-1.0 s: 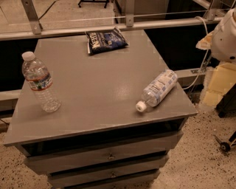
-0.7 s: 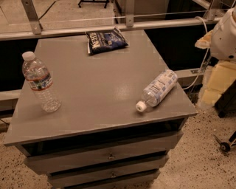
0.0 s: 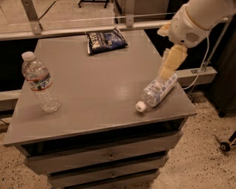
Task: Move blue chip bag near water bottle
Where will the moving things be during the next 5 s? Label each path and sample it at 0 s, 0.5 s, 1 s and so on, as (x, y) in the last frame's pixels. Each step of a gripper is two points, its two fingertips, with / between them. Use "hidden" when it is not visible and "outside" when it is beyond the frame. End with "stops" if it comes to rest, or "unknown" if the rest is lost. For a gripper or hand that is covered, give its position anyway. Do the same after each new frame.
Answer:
blue chip bag: (106, 42) (106, 42) (106, 42) (106, 42) (106, 42) (106, 42) (106, 42) (106, 41) (105, 40) (105, 39) (98, 42)
robot gripper with yellow fingers: (160, 81)/(157, 32) (132, 65)/(133, 23) (122, 60)/(124, 19) (106, 52)/(116, 16) (97, 49)/(112, 18) (96, 49)/(111, 22) (101, 51)/(114, 27) (105, 47)/(112, 32) (108, 43)/(111, 36) (109, 38)/(112, 33) (104, 40)/(107, 34)

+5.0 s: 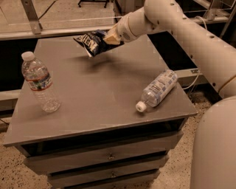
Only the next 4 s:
blue chip bag: (98, 42) (88, 54) (84, 61) (81, 66) (77, 69) (78, 72) stops
robot gripper with yellow fingers: (104, 40)/(107, 34) (94, 50)/(97, 42) (91, 56)/(93, 47) (89, 60)/(91, 51) (86, 63)/(87, 54) (90, 76)/(85, 43) (92, 82)/(86, 38) (100, 78)/(99, 34) (115, 75)/(122, 31)

